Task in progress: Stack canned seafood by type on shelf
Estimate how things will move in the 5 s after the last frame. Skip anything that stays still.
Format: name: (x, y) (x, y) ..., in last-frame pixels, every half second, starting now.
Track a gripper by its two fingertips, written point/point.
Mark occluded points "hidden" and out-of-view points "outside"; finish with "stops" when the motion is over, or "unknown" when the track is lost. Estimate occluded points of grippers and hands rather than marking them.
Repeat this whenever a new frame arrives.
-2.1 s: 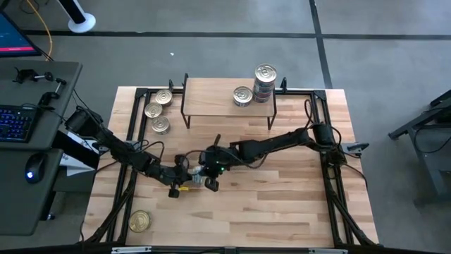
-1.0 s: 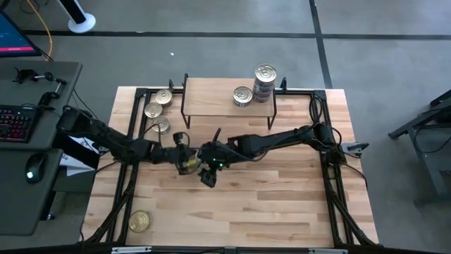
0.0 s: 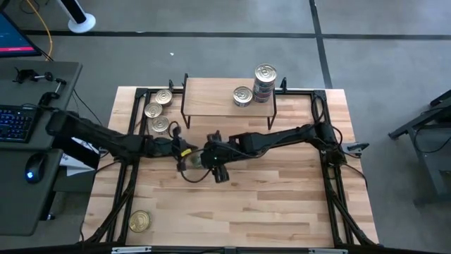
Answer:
gold-lidded can: (195, 161) (200, 158) (202, 153) (206, 135) (210, 118) hidden (222, 97) stops
robot's left gripper: (198, 149)/(198, 149) (185, 154)/(185, 154) (182, 147)/(182, 147) (181, 148)/(181, 148) (161, 125)/(161, 125) (161, 123)/(161, 123) (164, 125)/(164, 125) (164, 125)/(164, 125) (164, 124)/(164, 124) (175, 128)/(175, 128) (159, 130)/(159, 130)
robot's right gripper: (208, 167)/(206, 155) (202, 161)/(200, 150) (200, 164)/(197, 153) (204, 165)/(201, 155) (202, 152)/(201, 146) (218, 105)/(220, 99) (220, 101)/(221, 96) (220, 104)/(222, 95) (221, 114)/(223, 104) (232, 101)/(232, 100) (245, 123)/(245, 123)

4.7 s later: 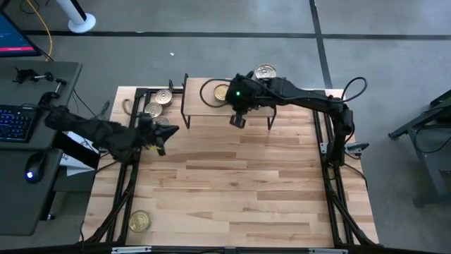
silver can with blue label: (161, 126) hidden hidden hidden (181, 155) (205, 168) (227, 174) (227, 174) (224, 174) (222, 174) (222, 168)
robot's left gripper: (179, 126)/(179, 126) (163, 137)/(163, 137) (161, 129)/(161, 129) (162, 124)/(162, 124) (173, 152)/(173, 152) (203, 170)/(203, 170) (224, 171)/(224, 171) (221, 176)/(221, 176) (219, 175)/(219, 175) (211, 179)/(211, 179) (195, 164)/(195, 164)
robot's right gripper: (233, 106)/(233, 106) (256, 139)/(256, 139) (258, 147)/(258, 147) (258, 147)/(258, 147) (258, 147)/(258, 147) (256, 151)/(256, 151) (250, 177)/(250, 177) (242, 178)/(242, 178) (236, 175)/(236, 175) (224, 173)/(224, 173) (220, 167)/(222, 164)

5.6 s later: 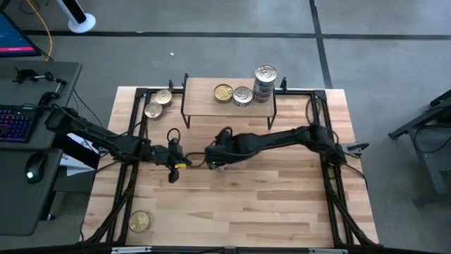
silver can with blue label: (222, 162) (221, 161) (221, 160) (220, 160) hidden hidden hidden (221, 157) (234, 141) (250, 114) (240, 95)
robot's left gripper: (191, 164)/(191, 164) (191, 166)/(191, 166) (191, 166)/(191, 166) (191, 166)/(191, 166) (190, 166)/(190, 166) (190, 167)/(190, 167) (190, 167)/(190, 167) (190, 167)/(190, 167) (191, 165)/(191, 165) (194, 158)/(194, 158) (196, 155)/(196, 155)
robot's right gripper: (218, 157)/(230, 152) (214, 155)/(225, 152) (216, 156)/(227, 154) (210, 158)/(220, 152) (216, 157)/(227, 154) (212, 158)/(224, 155) (213, 161)/(225, 158) (218, 159)/(225, 156) (246, 140)/(253, 135) (248, 111)/(253, 114) (240, 94)/(243, 98)

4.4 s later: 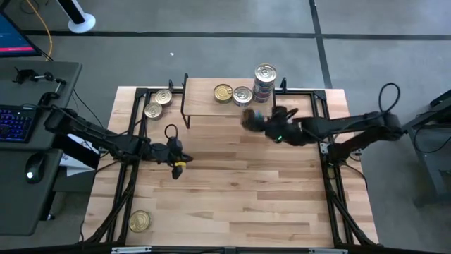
silver can with blue label: (252, 119) (240, 95) (242, 94) (244, 92) (244, 91) (242, 91) (240, 92) (240, 92) (243, 92) stops
robot's right gripper: (251, 121)/(257, 122) (241, 96)/(244, 99) (243, 89)/(246, 94) (247, 90)/(249, 96) (245, 89)/(247, 95) (243, 91)/(244, 97) (241, 92)/(243, 98) (241, 92)/(243, 98) (241, 90)/(245, 100) stops

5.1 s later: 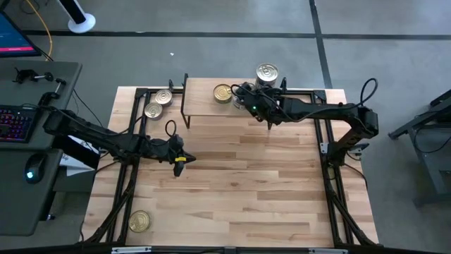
gold-lidded can: (140, 221) (140, 221) (140, 221) (140, 221) (140, 222) (141, 222) (166, 208) (192, 187) (191, 184) (199, 185) (211, 185)
robot's left gripper: (196, 159)/(196, 159) (196, 159)/(196, 159) (196, 161)/(196, 161) (191, 179)/(191, 179) (148, 215)/(148, 215) (138, 221)/(138, 221) (176, 197)/(176, 197) (195, 182)/(195, 182) (174, 184)/(174, 184) (180, 184)/(180, 184) (205, 188)/(205, 188)
robot's right gripper: (238, 92)/(246, 102) (231, 98)/(239, 108) (239, 146)/(251, 141) (255, 167)/(264, 155) (262, 161)/(273, 152) (269, 170)/(270, 169) (265, 169)/(265, 169) (248, 177)/(248, 177) (219, 181)/(219, 181) (220, 180)/(220, 180) (232, 182)/(232, 182)

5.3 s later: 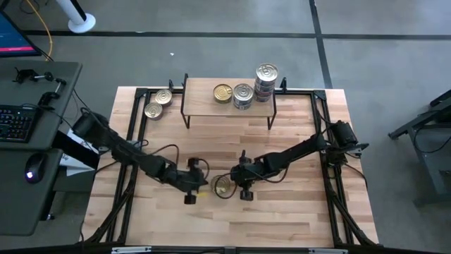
gold-lidded can: (221, 185) (221, 186) (214, 183) (207, 181) (206, 171) hidden hidden hidden hidden hidden (221, 128)
robot's left gripper: (208, 184)/(208, 184) (211, 188)/(211, 188) (206, 190)/(206, 190) (200, 190)/(200, 190) (181, 178)/(181, 178) (178, 174)/(178, 174) (178, 175)/(178, 175) (180, 176)/(180, 176) (182, 168)/(182, 168) (182, 153)/(182, 153) (182, 148)/(182, 148)
robot's right gripper: (236, 184)/(236, 184) (230, 184)/(230, 184) (222, 185)/(222, 185) (211, 185)/(211, 185) (198, 177)/(200, 170) (202, 178)/(210, 167) (204, 180)/(214, 171) (210, 188)/(218, 179) (215, 176)/(217, 171) (239, 153)/(242, 148) (221, 123)/(224, 123)

